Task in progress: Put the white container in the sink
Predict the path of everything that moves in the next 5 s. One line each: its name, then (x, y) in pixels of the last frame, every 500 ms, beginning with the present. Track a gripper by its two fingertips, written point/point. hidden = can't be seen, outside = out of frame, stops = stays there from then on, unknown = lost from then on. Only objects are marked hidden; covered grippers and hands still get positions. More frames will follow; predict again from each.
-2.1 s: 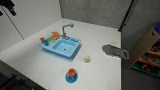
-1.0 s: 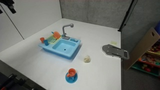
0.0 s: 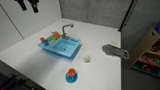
gripper: (36, 12)/(25, 10) (51, 17)/(41, 14) (64, 23)/(55, 20) (71, 29)/(63, 25) (72, 28)/(64, 25) (72, 30)/(65, 26) (78, 36)/(73, 31) (84, 43)/(79, 38) (87, 48)/(83, 41) (89, 51)/(85, 45) (89, 52)/(85, 46)

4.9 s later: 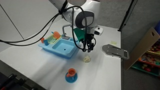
small white container: (87, 59) (87, 59) (87, 59) (87, 59) (87, 59) (87, 56) (85, 51) (81, 47) (79, 46) (79, 45) (76, 40)
gripper: (89, 52)/(85, 45) (89, 57)/(85, 50) (89, 58)/(86, 52) (89, 60)/(86, 53) (88, 59)/(87, 56) (89, 56)/(88, 54) (87, 50)/(86, 48) (83, 46)/(81, 44) (81, 45)/(79, 43) (81, 45)/(79, 43) (78, 38)/(76, 37)

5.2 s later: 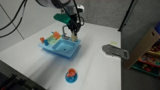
small white container: (74, 37) (68, 36) (63, 36) (64, 38) (65, 39) (66, 41) (67, 45) (67, 46) stops
gripper: (76, 35)/(73, 34) (68, 33)/(66, 33) (65, 34)/(62, 34) (65, 37)/(63, 37) (67, 39)/(65, 38) (67, 39)/(65, 39) (68, 44)/(66, 43) (69, 46)/(66, 46) (69, 46)/(66, 45) (71, 46)/(65, 44) (73, 44)/(66, 42)

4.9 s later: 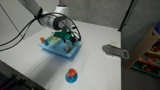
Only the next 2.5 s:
gripper: (73, 45)/(65, 43) (72, 42)/(64, 40) (69, 40)/(60, 38) (64, 38)/(55, 35) (57, 34)/(47, 31) (49, 26)/(38, 22)

